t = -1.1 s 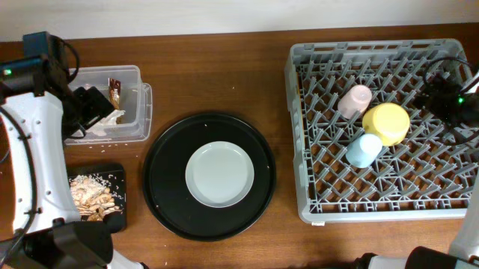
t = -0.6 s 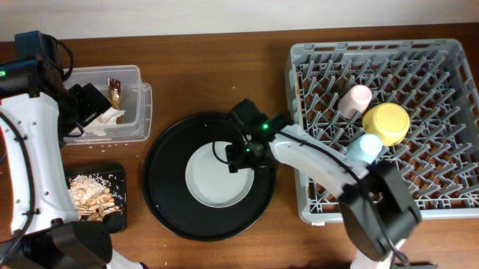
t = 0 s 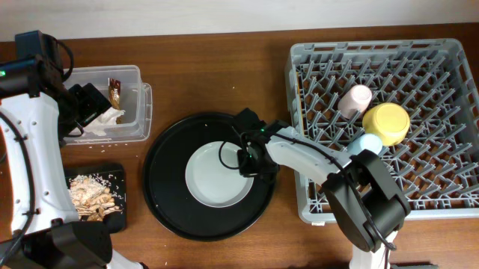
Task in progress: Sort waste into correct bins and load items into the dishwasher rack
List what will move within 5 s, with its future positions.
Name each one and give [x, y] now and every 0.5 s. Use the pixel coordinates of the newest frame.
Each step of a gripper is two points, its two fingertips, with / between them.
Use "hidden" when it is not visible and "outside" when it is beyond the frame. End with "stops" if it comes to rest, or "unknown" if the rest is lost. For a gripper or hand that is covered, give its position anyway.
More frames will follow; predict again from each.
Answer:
white plate: [219, 174] [251, 149] [291, 111] [324, 78] [314, 73] stops
robot's left gripper: [67, 141]/[102, 112] [67, 141]/[102, 112] [67, 141]/[102, 112] [67, 141]/[102, 112] [67, 141]/[102, 112] [67, 141]/[102, 111] [67, 141]/[102, 111] [67, 141]/[102, 111] [67, 141]/[102, 111] [67, 141]/[102, 111] [124, 146]/[163, 140]
robot's right gripper: [250, 172]/[255, 171] [344, 96]/[345, 96] [358, 83]/[358, 84] [390, 67]/[390, 67] [345, 74]/[345, 74] [349, 209]/[393, 206] [339, 192]/[381, 179] [324, 165]/[364, 151] [338, 163]/[379, 159] stops

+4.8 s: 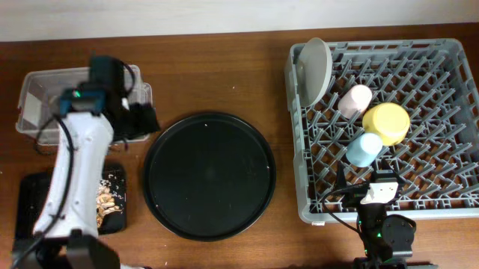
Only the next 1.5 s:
robot's left gripper: [107, 140]/[146, 124] [129, 168]/[168, 167] [122, 173]/[163, 171] [122, 173]/[163, 171]

